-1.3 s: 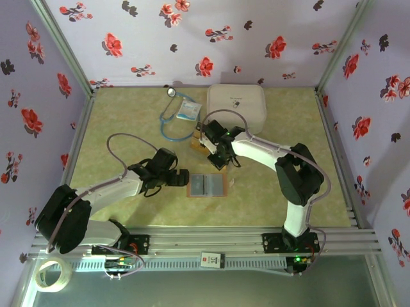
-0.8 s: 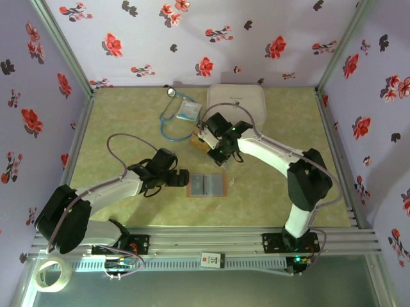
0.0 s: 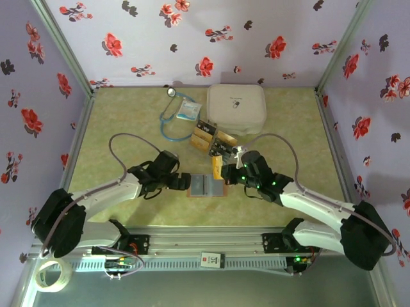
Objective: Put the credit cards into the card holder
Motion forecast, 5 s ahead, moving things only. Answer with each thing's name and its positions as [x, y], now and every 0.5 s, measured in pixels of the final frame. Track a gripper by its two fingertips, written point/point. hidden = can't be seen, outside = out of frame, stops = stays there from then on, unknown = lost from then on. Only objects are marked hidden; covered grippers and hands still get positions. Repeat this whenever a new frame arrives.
gold credit card: [217, 168] [215, 170] [214, 172] [212, 175] [209, 177] [209, 177] [209, 178] [208, 179] [208, 180] [210, 179] [212, 179]
robot's right gripper: [221, 169]/[221, 169] [223, 174]/[223, 174] [219, 176]/[219, 176] [216, 176]/[216, 176] [213, 178]/[213, 178] [213, 178]/[213, 178] [213, 179]/[213, 179] [213, 181]/[213, 181] [213, 181]/[213, 181] [214, 182]/[214, 182] [216, 181]/[216, 181]

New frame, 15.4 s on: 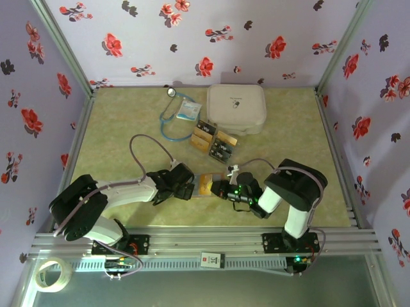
gold credit card: [206, 184] [205, 184] [205, 185] [205, 185] [203, 185] [201, 185] [200, 185] [199, 185] [198, 185] [194, 185] [191, 185]
robot's left gripper: [166, 181]/[187, 188] [166, 181]/[187, 188] [165, 180]/[187, 186] [163, 176]/[185, 181] [163, 178]/[185, 183] [164, 178]/[186, 183] [164, 178]/[186, 183] [156, 177]/[178, 181] stops
robot's right gripper: [210, 187]/[210, 187] [207, 184]/[210, 186] [214, 180]/[220, 180] [218, 180]/[220, 180] [214, 180]/[215, 180] [210, 180]/[211, 180] [204, 181]/[205, 181] [205, 178]/[206, 178] [207, 184]/[208, 184] [203, 185]/[203, 185] [199, 185]/[199, 185]

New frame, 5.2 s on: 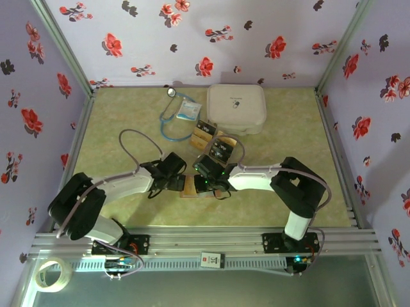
robot's left gripper: [156, 178]/[178, 181] [154, 175]/[177, 178] [155, 181]/[177, 184] [157, 183]/[179, 187] [157, 184]/[179, 188] [157, 183]/[179, 188] [157, 180]/[179, 183] [145, 172]/[169, 172] [146, 174]/[170, 175] [155, 176]/[178, 179] [158, 178]/[180, 181]
robot's right gripper: [198, 185]/[200, 184] [200, 180]/[207, 179] [214, 183]/[224, 183] [210, 184]/[219, 185] [209, 183]/[217, 184] [205, 182]/[213, 182] [192, 182]/[200, 182] [181, 184]/[187, 184] [190, 172]/[198, 172] [226, 176]/[237, 177] [225, 182]/[233, 182]

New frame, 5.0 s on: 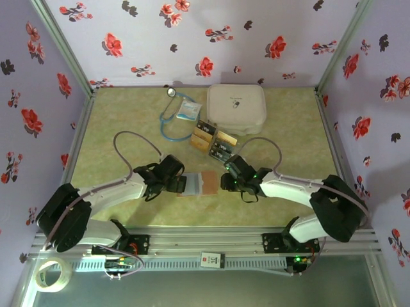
black credit card: [218, 154] [218, 154] [218, 154] [218, 154] [218, 154] [216, 156] [215, 157] [215, 156] [215, 150] [217, 156] [217, 169]
robot's right gripper: [225, 182]/[233, 182] [231, 178]/[231, 178] [232, 166]/[242, 166] [218, 148]/[226, 146] [219, 150]/[226, 148] [218, 154]/[222, 152] [217, 156]/[220, 155] [219, 155]/[219, 155] [217, 148]/[217, 148] [222, 155]/[222, 155] [223, 169]/[223, 169]

